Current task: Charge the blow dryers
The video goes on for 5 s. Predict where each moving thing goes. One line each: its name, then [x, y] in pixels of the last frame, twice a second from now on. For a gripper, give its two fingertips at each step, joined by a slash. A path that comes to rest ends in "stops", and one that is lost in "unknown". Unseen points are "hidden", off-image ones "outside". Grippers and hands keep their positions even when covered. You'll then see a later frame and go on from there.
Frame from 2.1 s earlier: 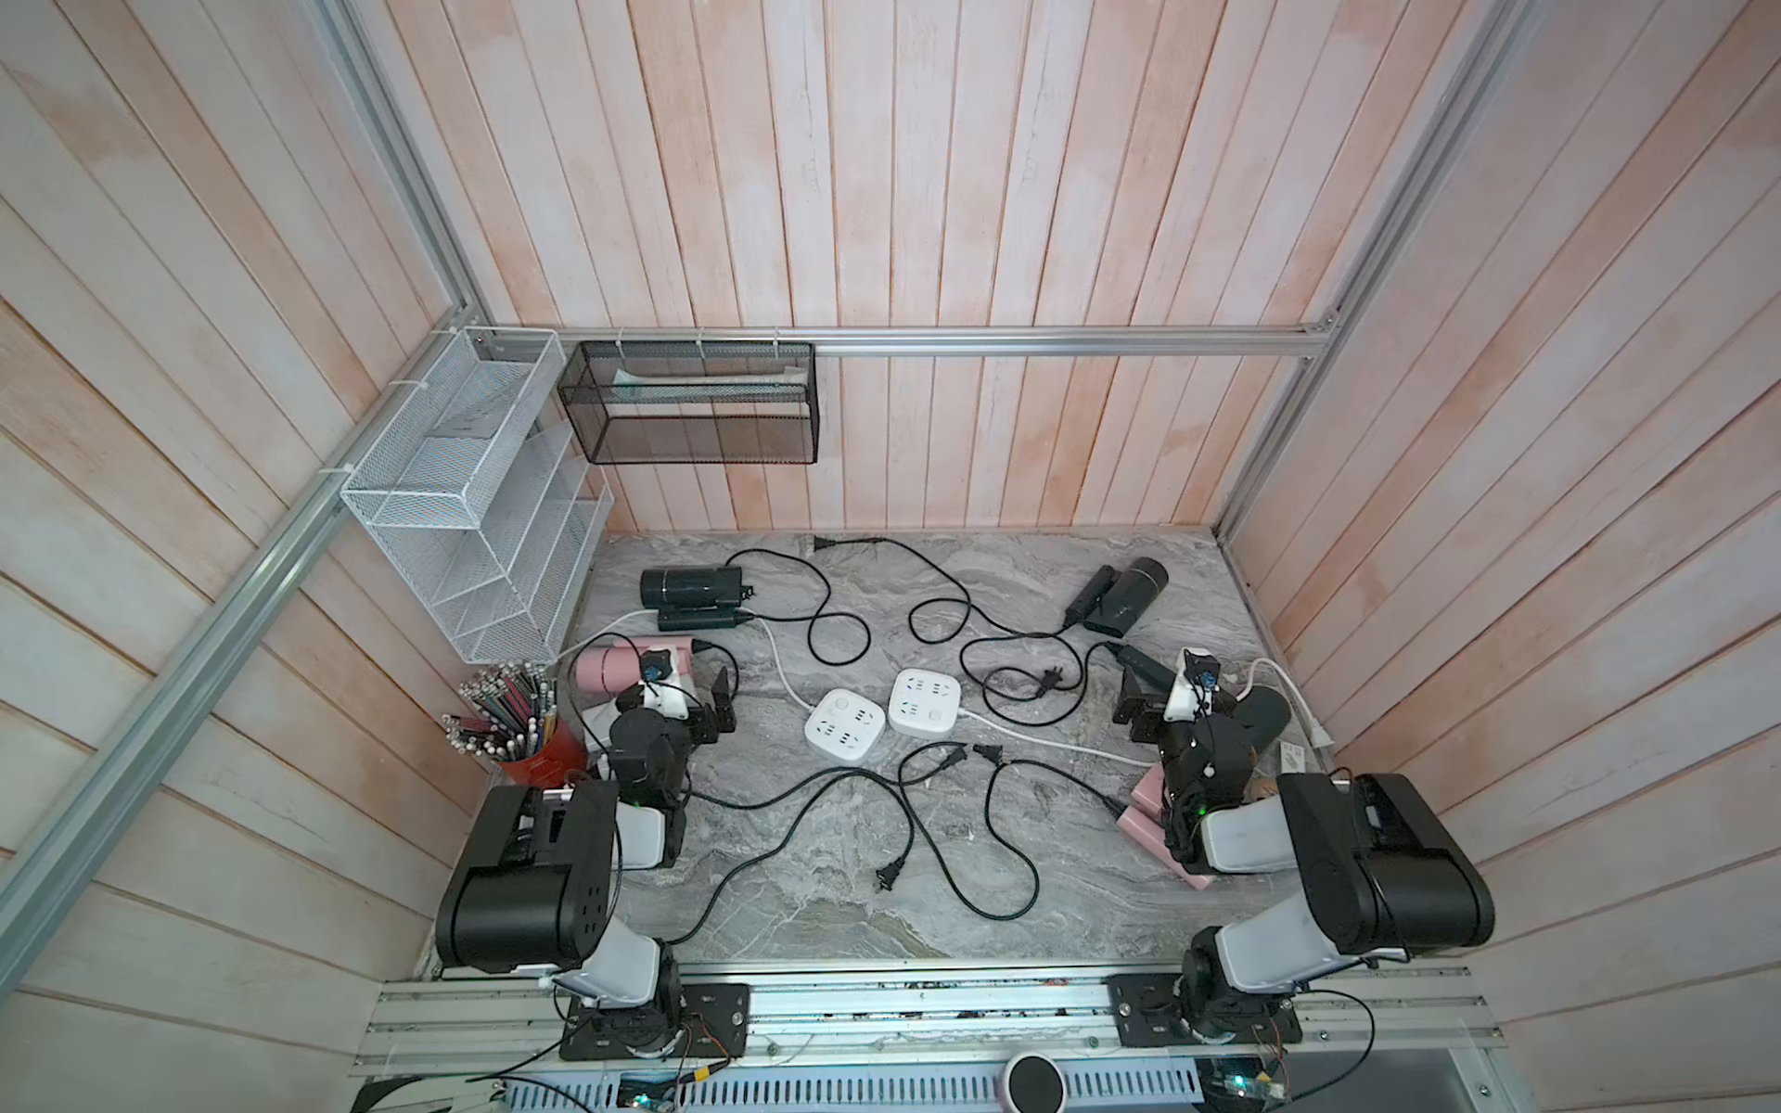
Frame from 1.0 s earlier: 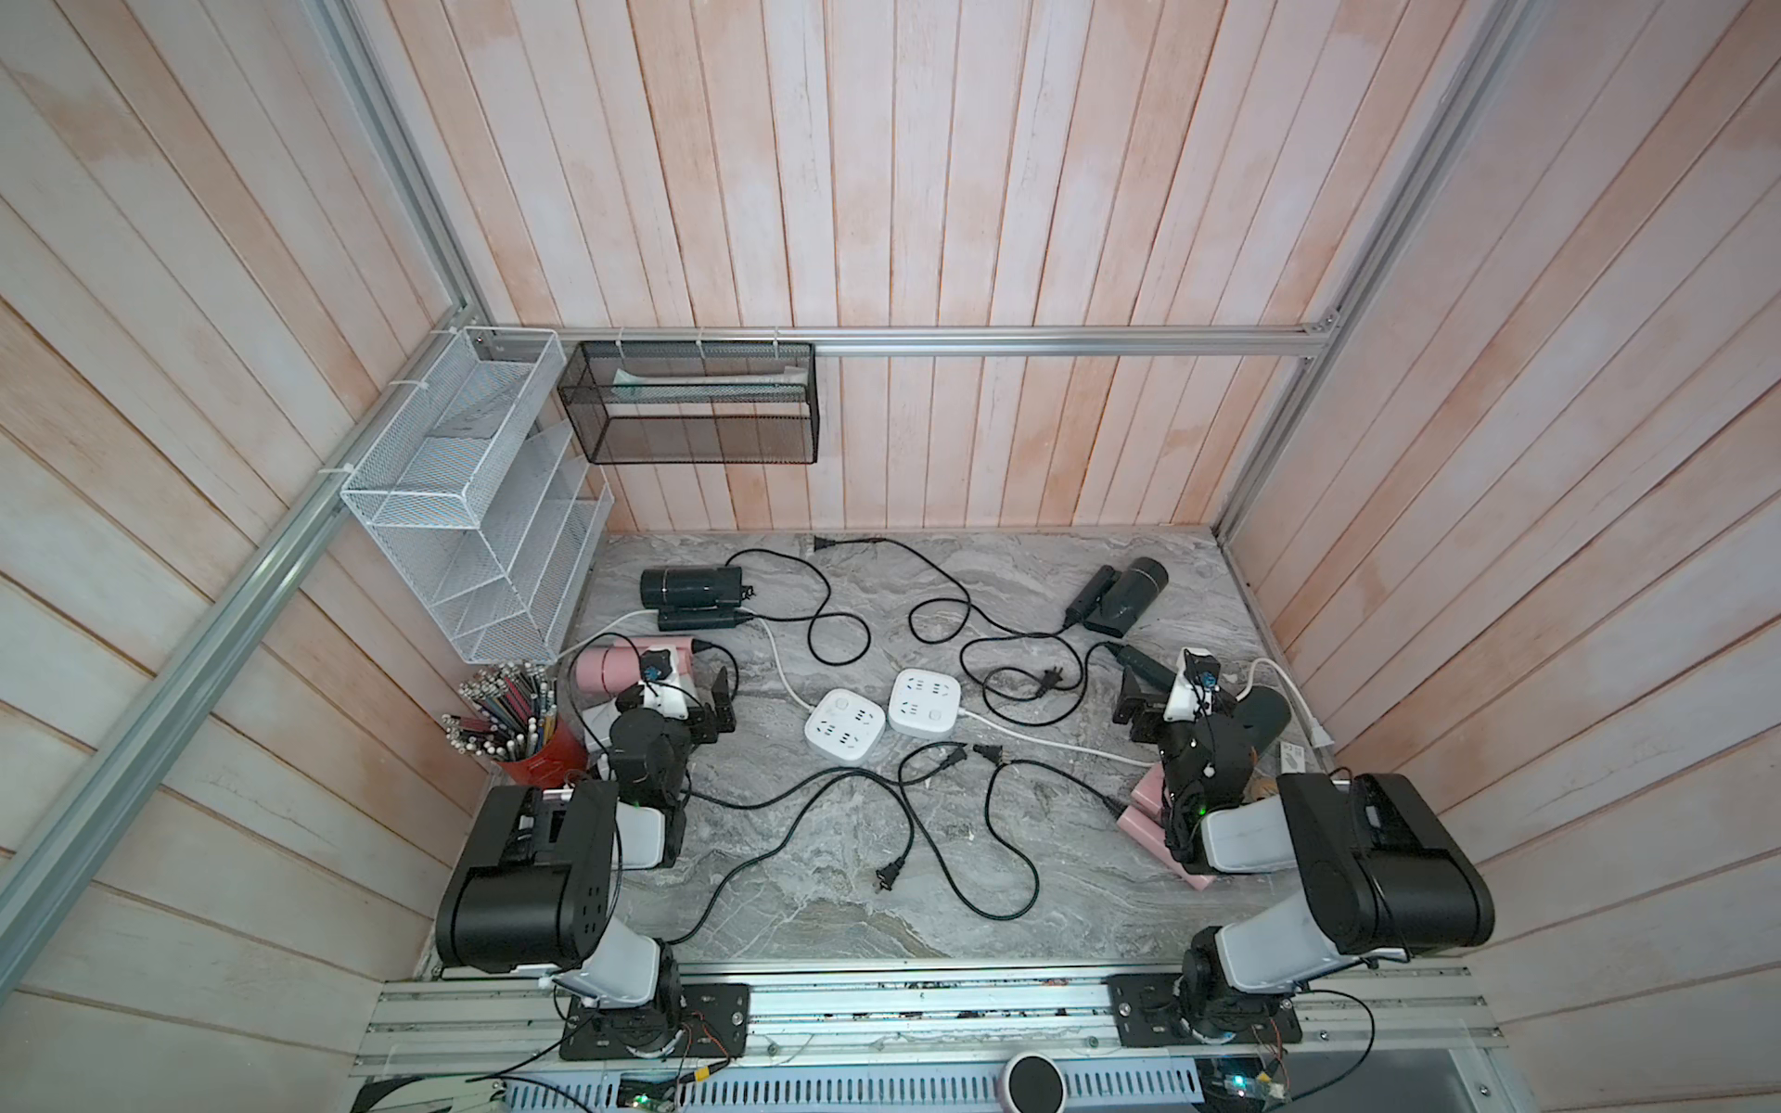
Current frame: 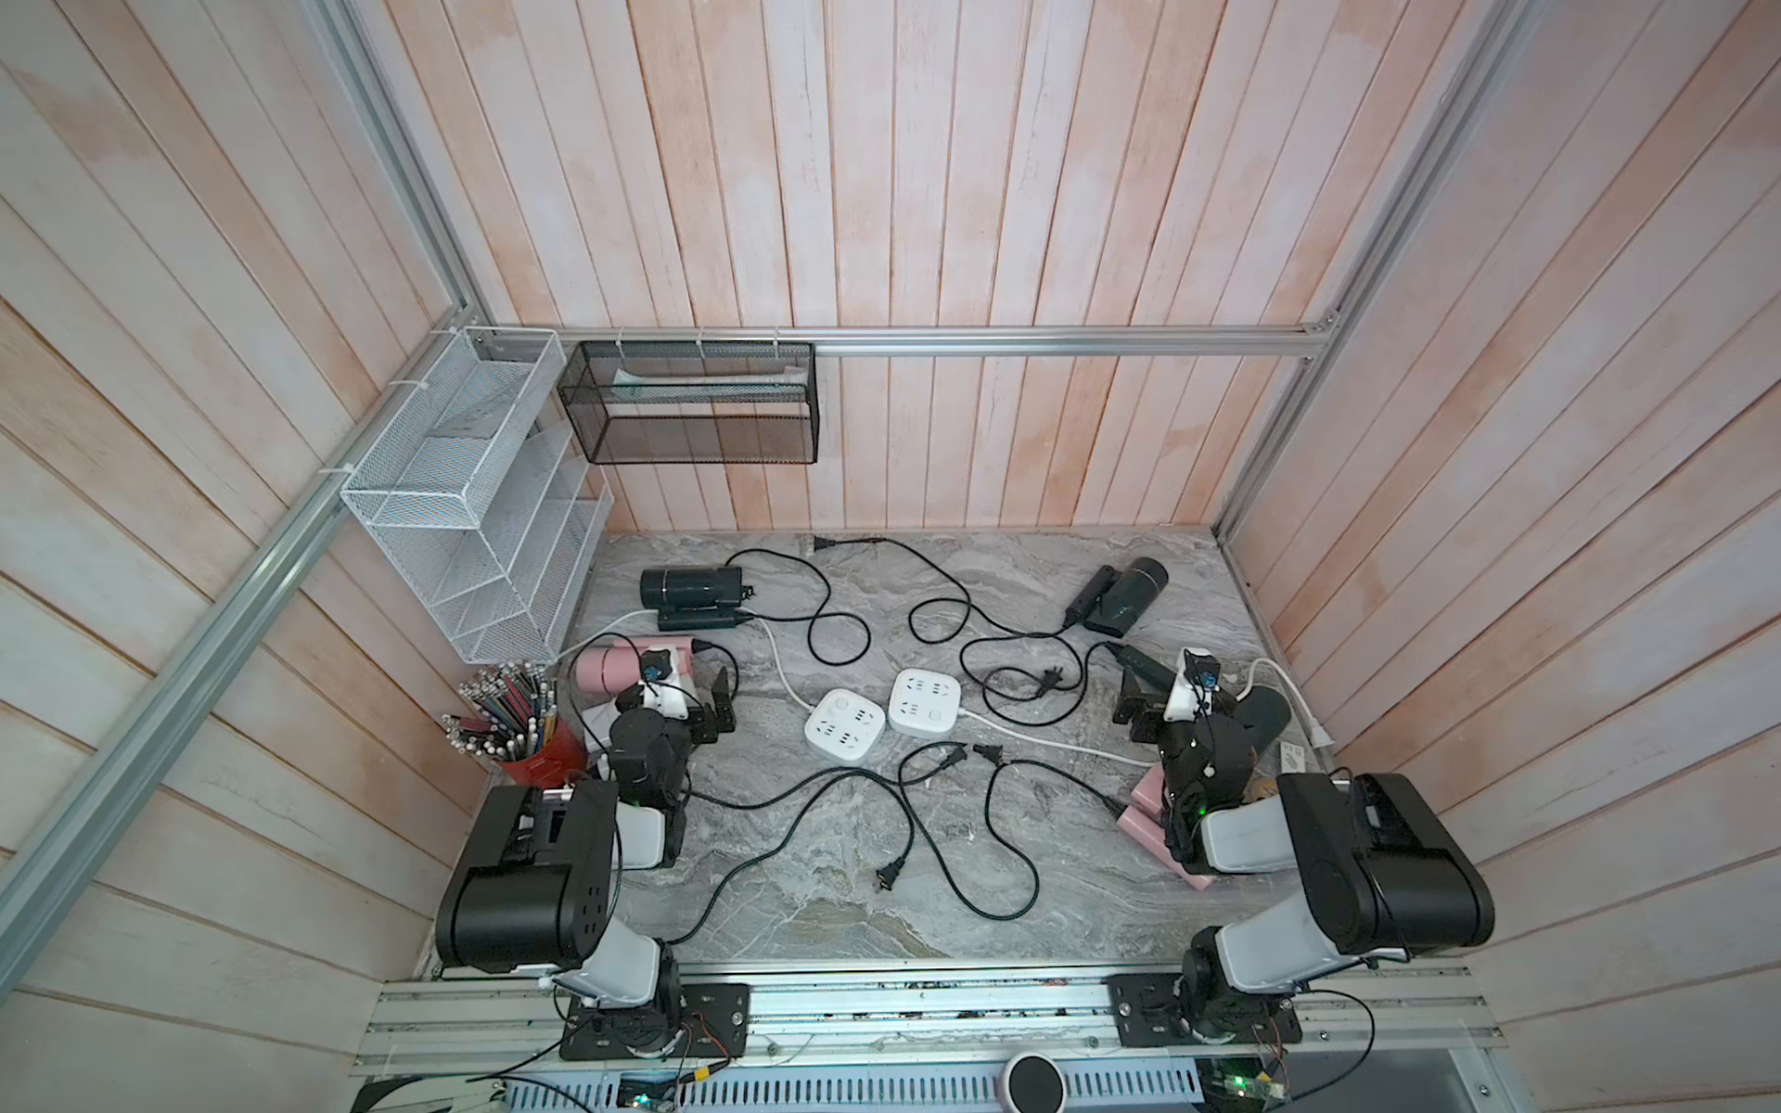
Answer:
left gripper: [685, 676]/[729, 676] [711, 652]/[749, 651] [738, 628]/[770, 626] [770, 639]/[798, 638] [772, 627]/[793, 638] [789, 623]/[806, 646] [805, 609]/[820, 634] stops
right gripper: [1124, 676]/[1166, 676] [1120, 662]/[1157, 651] [1117, 648]/[1148, 626] [1082, 654]/[1104, 627] [1019, 661]/[1027, 629] [1005, 682]/[1010, 647] [1013, 696]/[1014, 658] stops

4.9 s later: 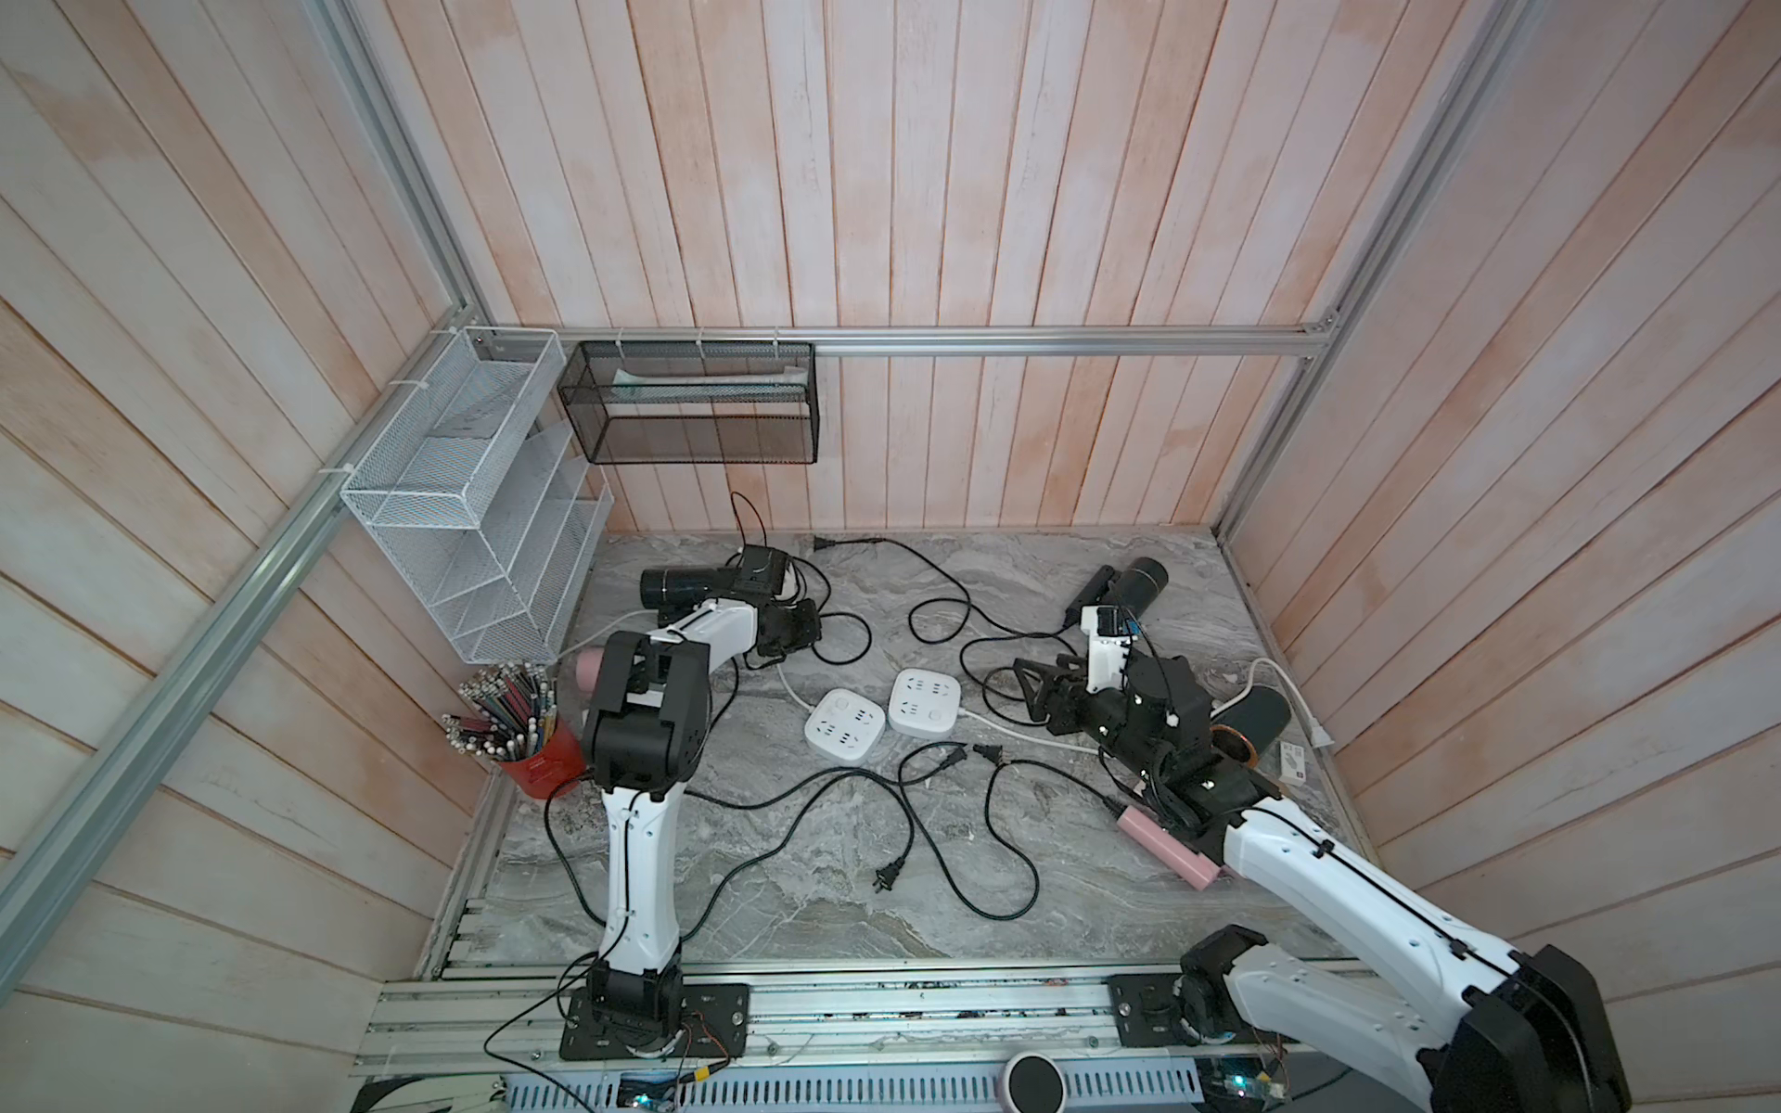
left gripper: [815, 618]/[821, 626] [818, 612]/[824, 620] [827, 626]/[832, 634] [834, 652]/[840, 660] [843, 665]/[849, 673] [849, 665]/[854, 673] [849, 671]/[854, 679] [835, 641]/[836, 649] [840, 622]/[840, 630] [845, 622]/[843, 634] [830, 638]/[820, 660]
right gripper: [1019, 701]/[1016, 662] [1013, 704]/[1010, 665] [988, 707]/[988, 671] [918, 669]/[912, 641] [854, 654]/[849, 629] [846, 646]/[843, 623] [851, 646]/[851, 637] [861, 661]/[861, 653] [872, 678]/[871, 669] [878, 674]/[876, 666] [874, 642]/[873, 634]

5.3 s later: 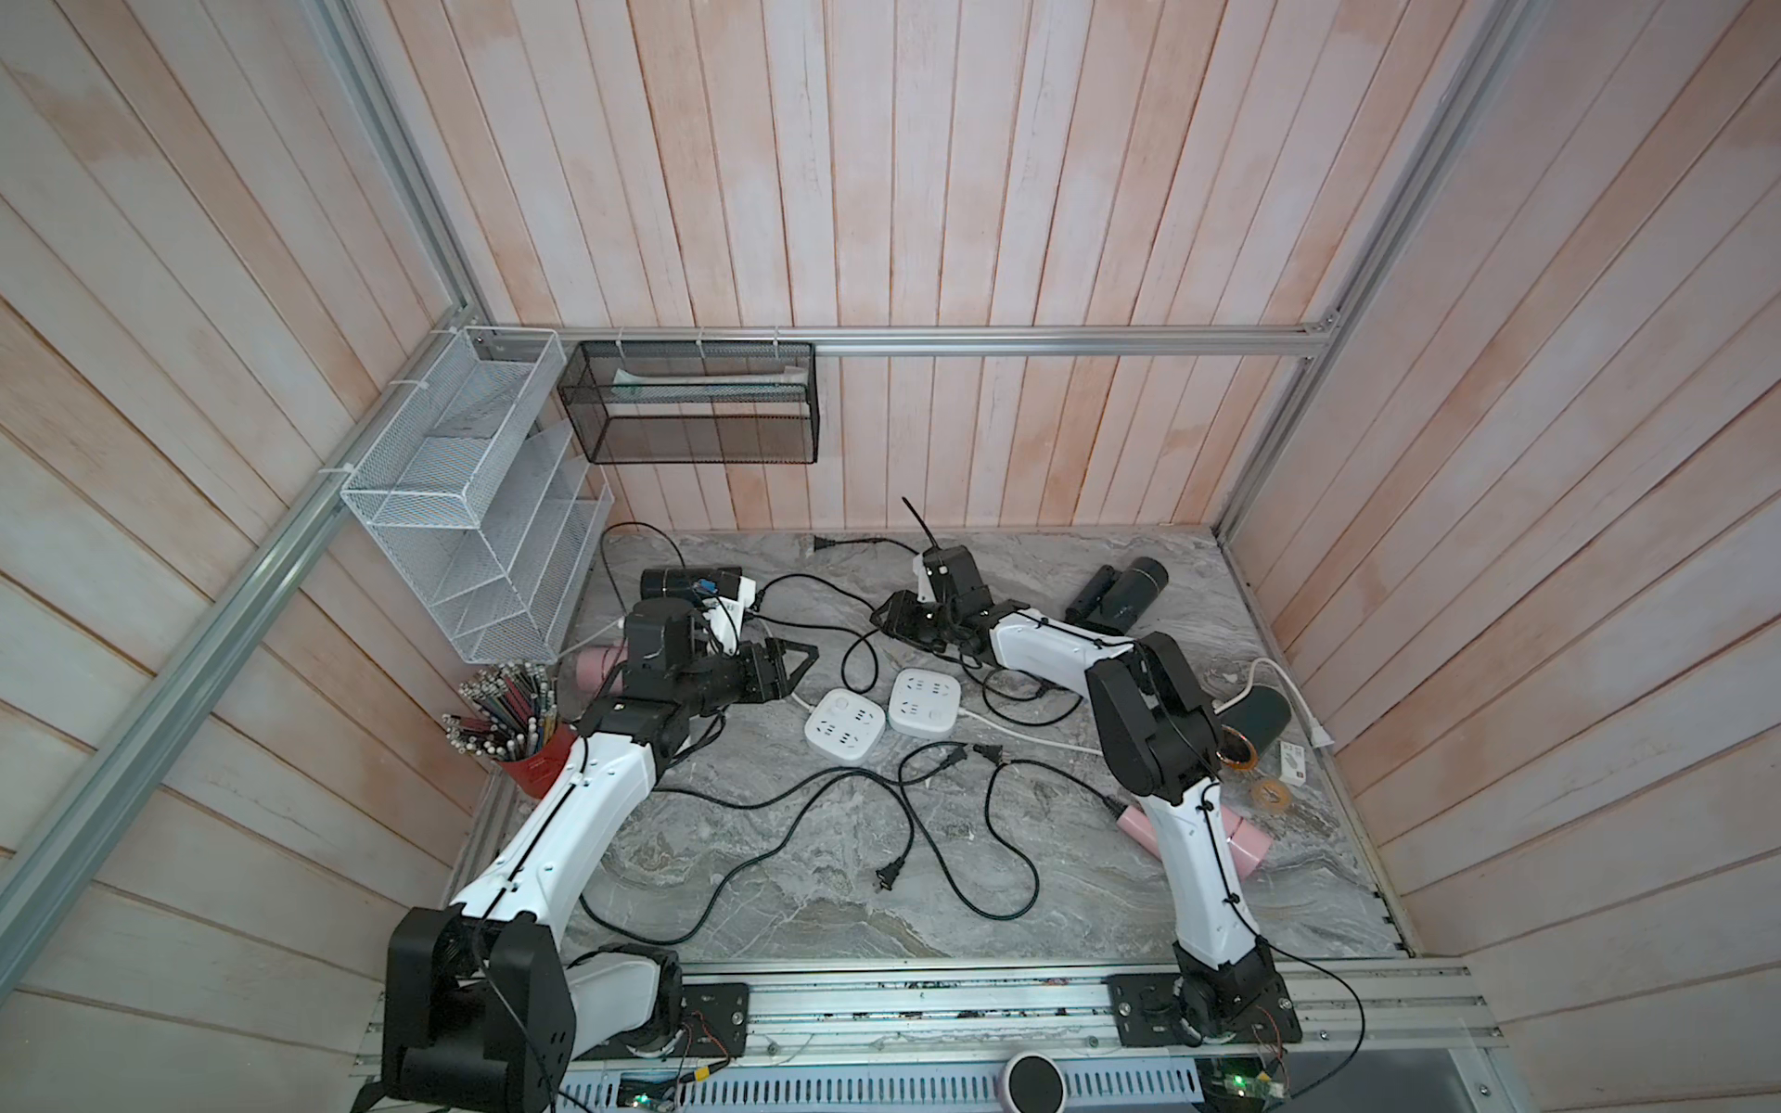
left gripper: [821, 648]/[807, 676] [821, 648]/[807, 676] [816, 648]/[805, 676] [811, 619]/[799, 647] [811, 611]/[814, 639] [824, 615]/[833, 645] [837, 626]/[844, 652] [846, 638]/[848, 652] [841, 609]/[841, 618] [821, 579]/[821, 587] [824, 574]/[824, 583]
right gripper: [871, 623]/[871, 615] [863, 626]/[863, 617] [865, 626]/[865, 618] [858, 602]/[858, 594] [855, 624]/[855, 616] [854, 644]/[854, 636] [856, 649]/[856, 641] [859, 651]/[861, 639] [873, 647]/[885, 624] [874, 668]/[893, 648] [848, 679]/[855, 656]

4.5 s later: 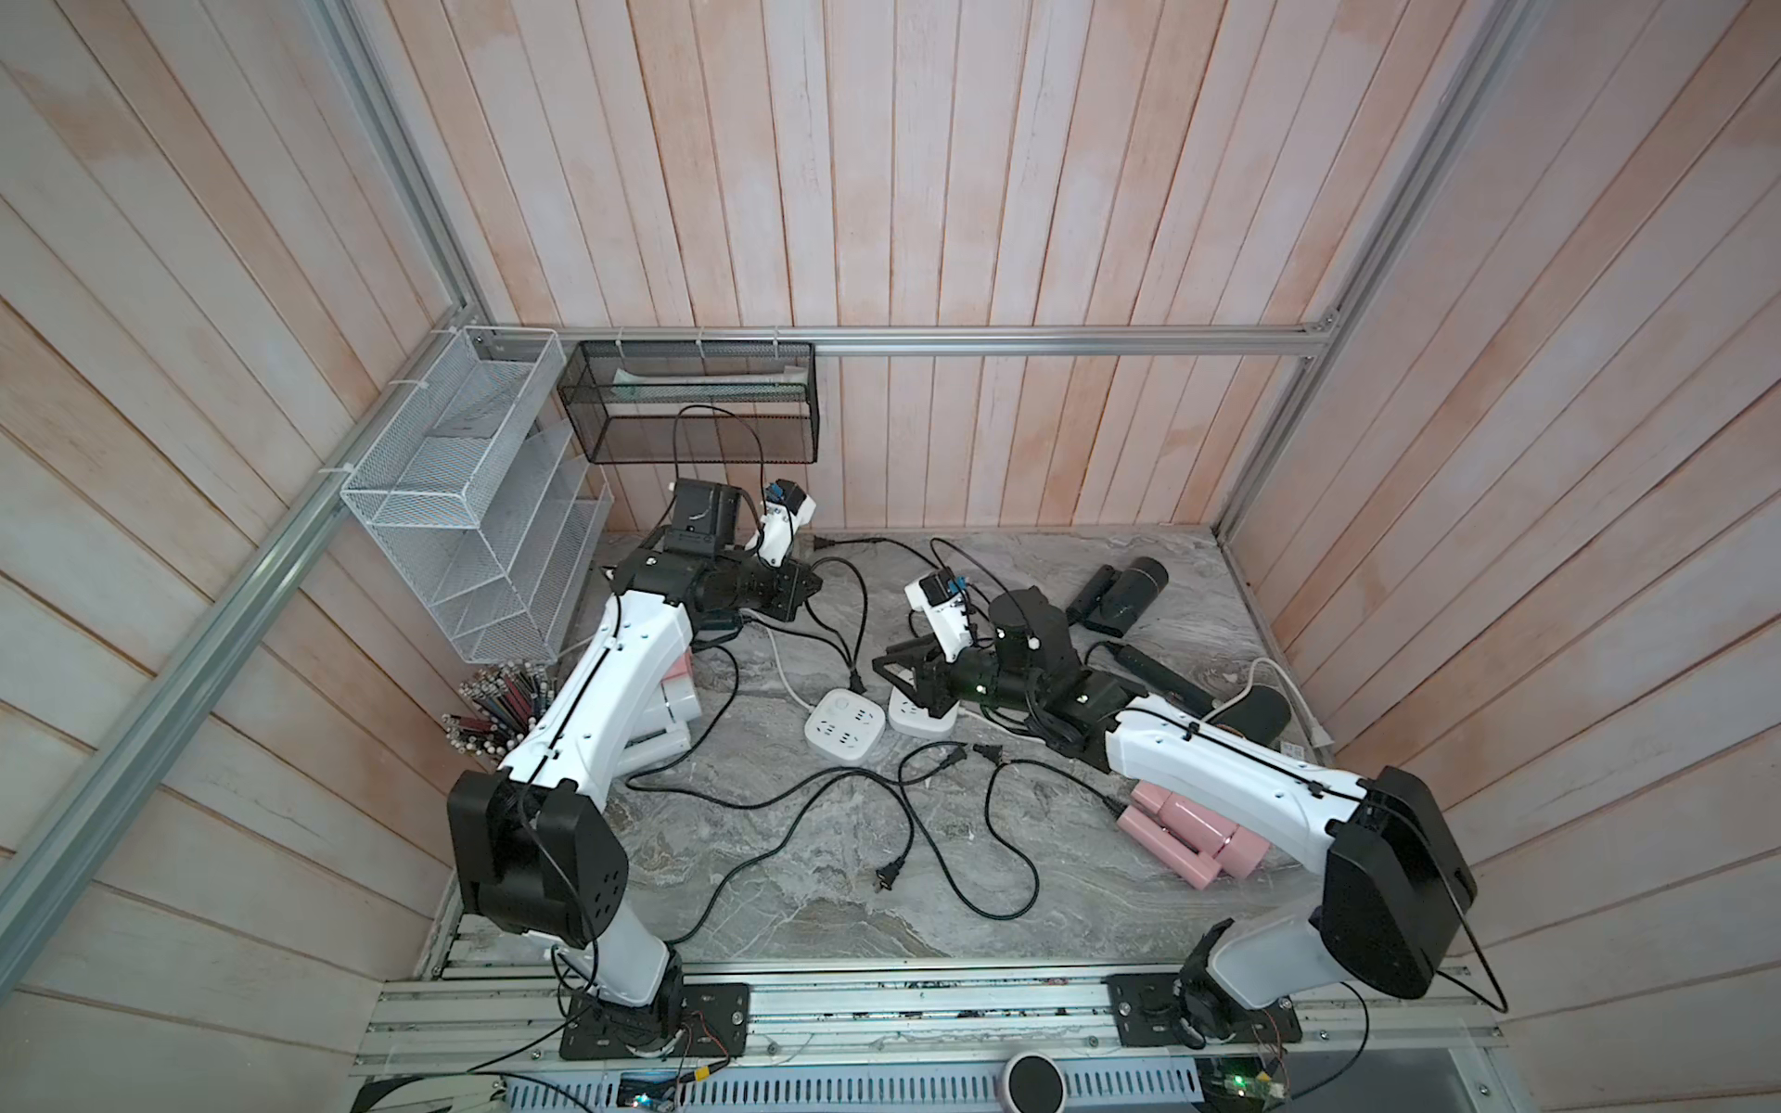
left gripper: [821, 579]/[821, 587] [824, 574]/[824, 583] [833, 553]/[833, 561] [837, 550]/[837, 559] [842, 555]/[842, 564] [845, 555]/[845, 563] [849, 572]/[848, 580] [844, 601]/[842, 609] [836, 626]/[834, 634] [843, 637]/[840, 646] [838, 643]/[835, 651]
right gripper: [874, 668]/[893, 648] [848, 679]/[855, 656] [832, 637]/[827, 610] [832, 627]/[828, 612] [832, 617]/[829, 606] [832, 609]/[831, 598] [845, 590]/[845, 579] [846, 584]/[847, 572] [834, 593]/[836, 582] [832, 595]/[835, 584] [852, 625]/[862, 606]

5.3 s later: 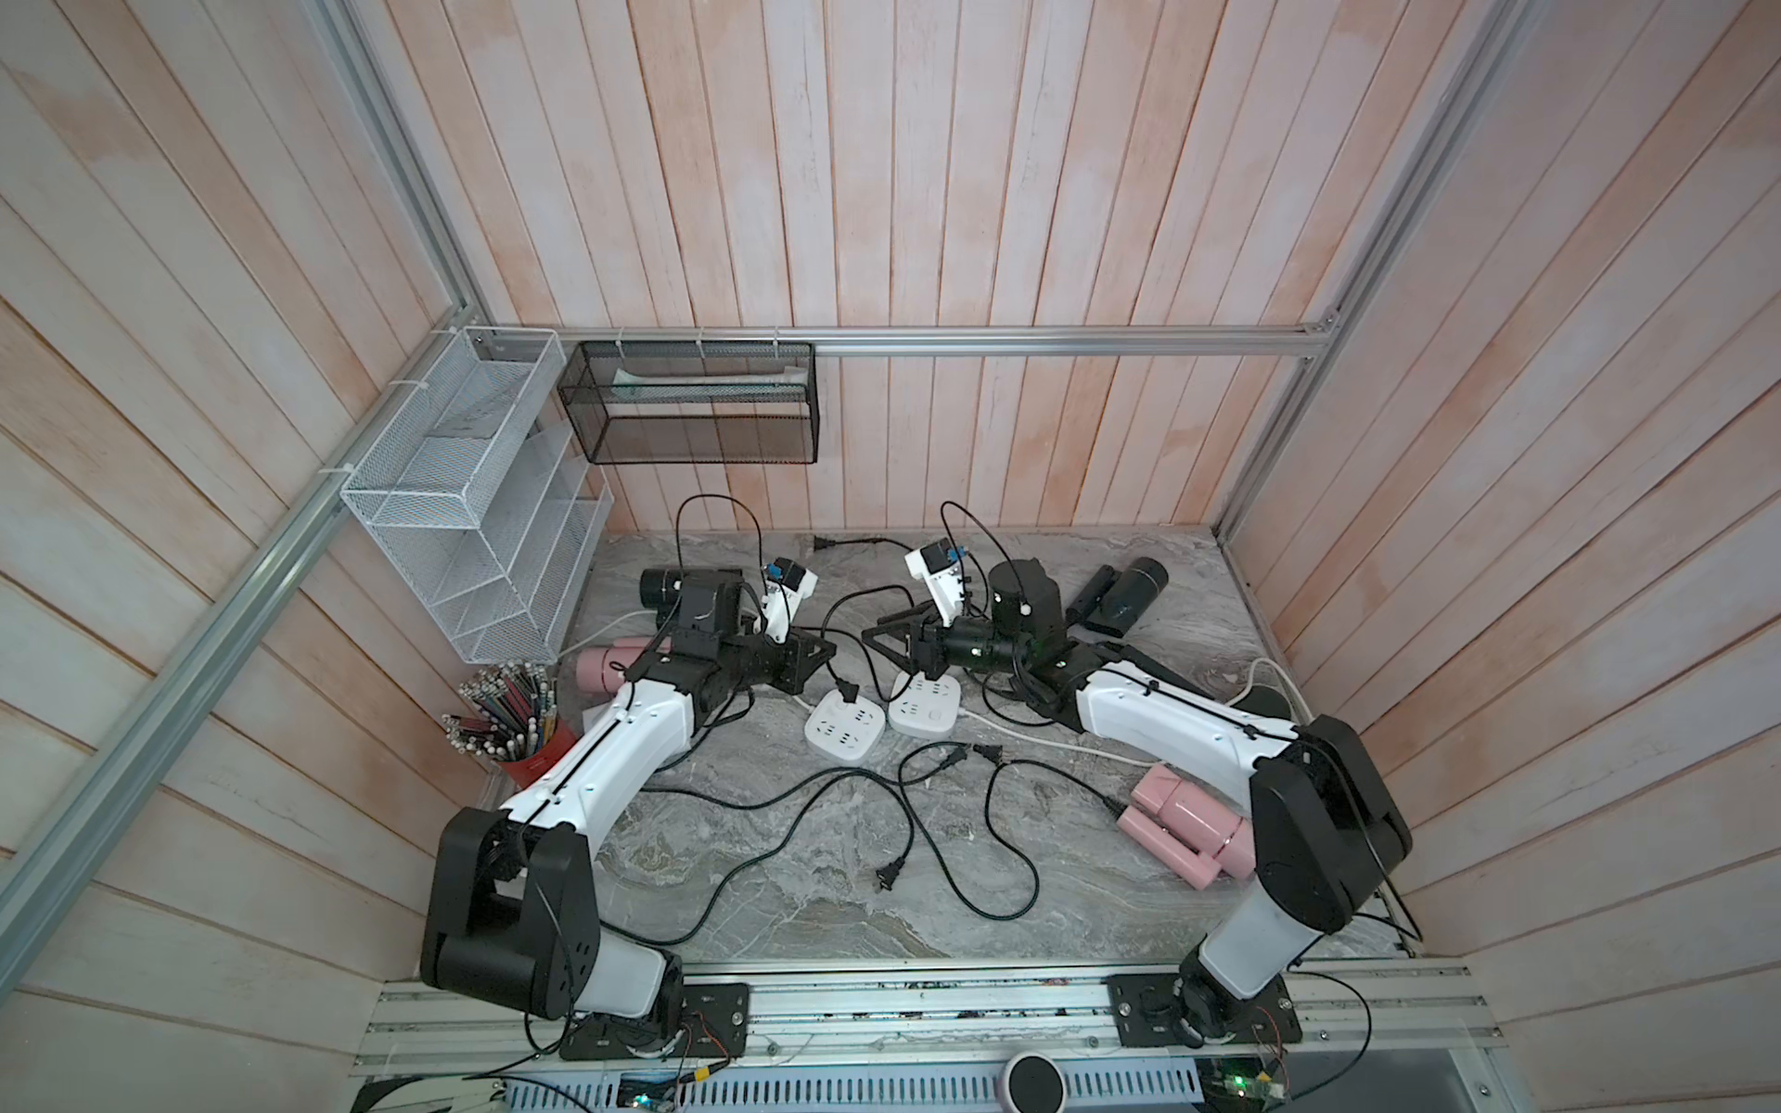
right gripper: [863, 640]/[877, 618] [858, 682]/[869, 657] [839, 684]/[853, 662] [832, 690]/[846, 673] [842, 713]/[849, 684] [843, 710]/[844, 684] [843, 710]/[843, 684] [843, 707]/[843, 687] [846, 700]/[846, 689] stops

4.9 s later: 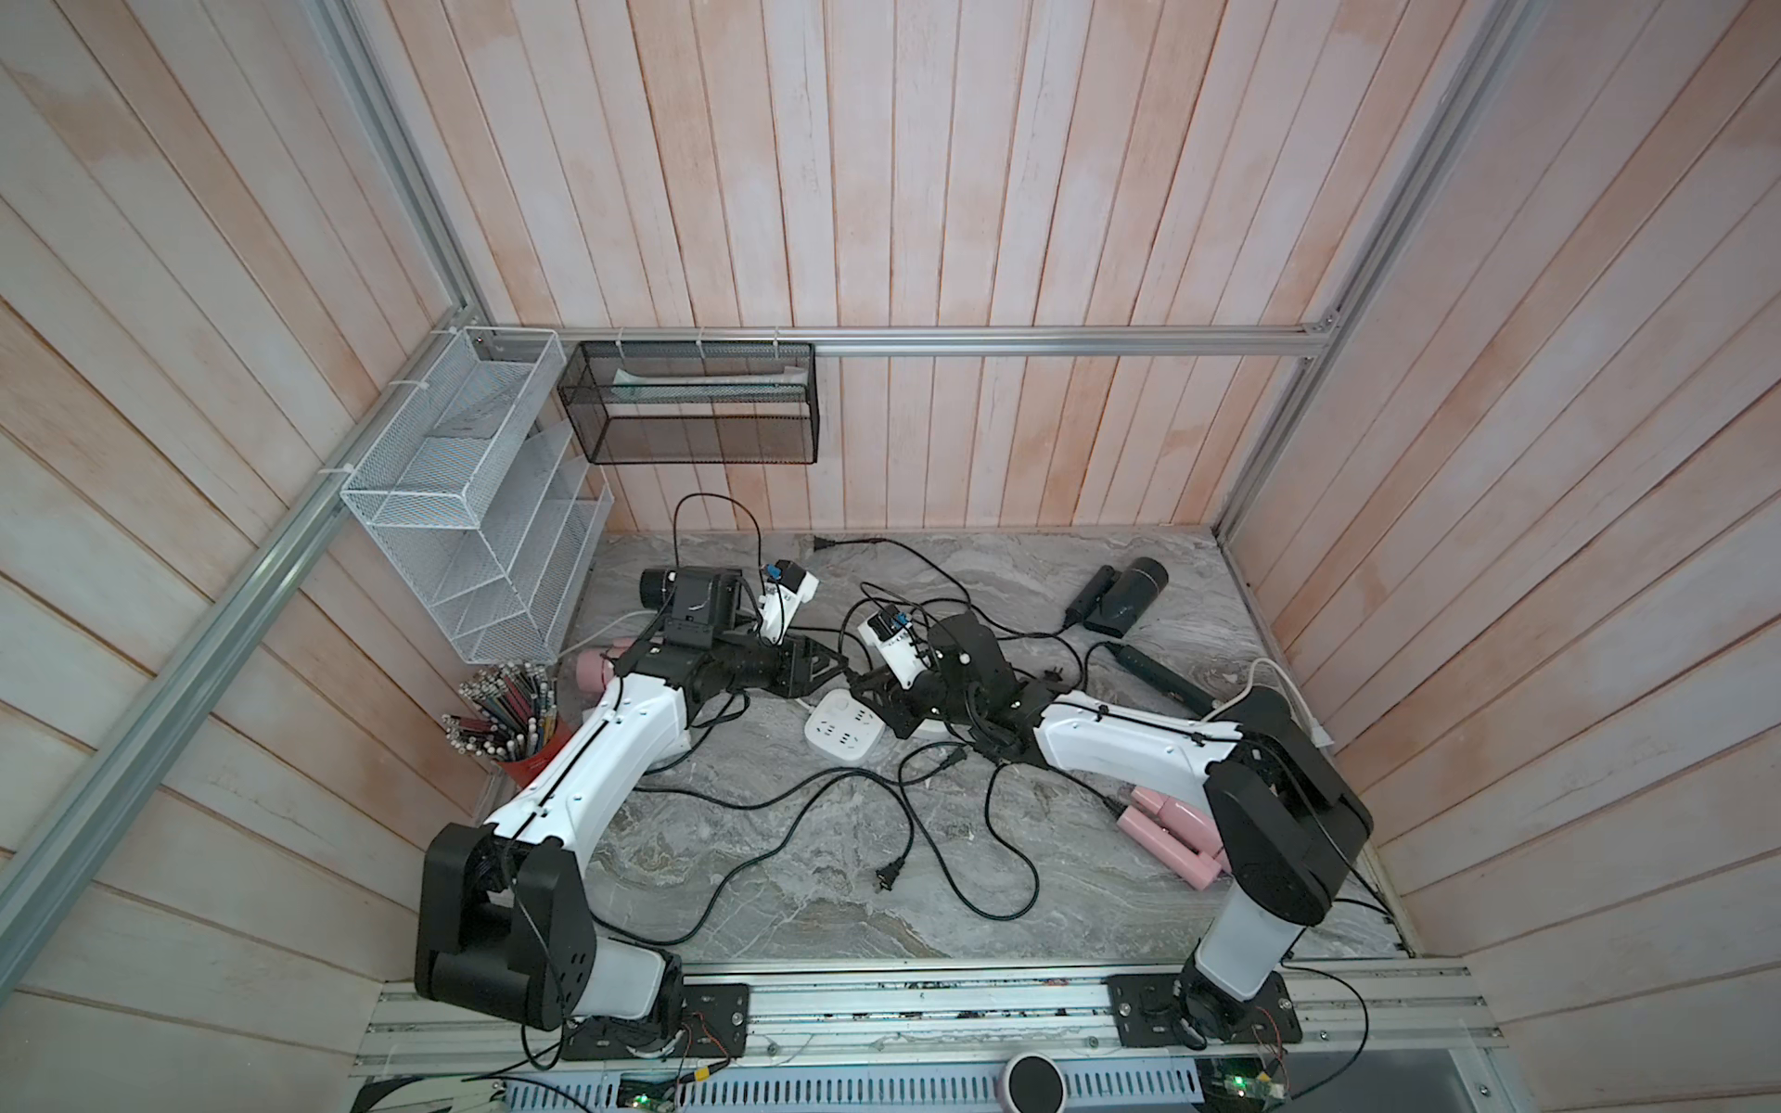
black blow dryer cord with plug: [846, 637] [848, 639] [850, 642] [848, 644] [840, 643] [818, 630] [787, 615] [810, 630] [833, 645] [852, 657] [854, 657]
left gripper: [846, 659]/[835, 679] [854, 665]/[841, 687] [857, 673]/[848, 687] [848, 673]/[843, 681] [825, 663]/[823, 671] [772, 634]/[773, 642] [720, 605]/[722, 613] [770, 639]/[769, 648] [820, 674]/[816, 682] [860, 702]/[855, 710] [862, 704]/[857, 712]
right gripper: [849, 690]/[849, 679] [849, 690]/[849, 679] [850, 692]/[850, 679] [863, 706]/[867, 688] [889, 731]/[895, 707] [928, 760]/[928, 732] [933, 763]/[936, 735] [937, 767]/[939, 738] stops

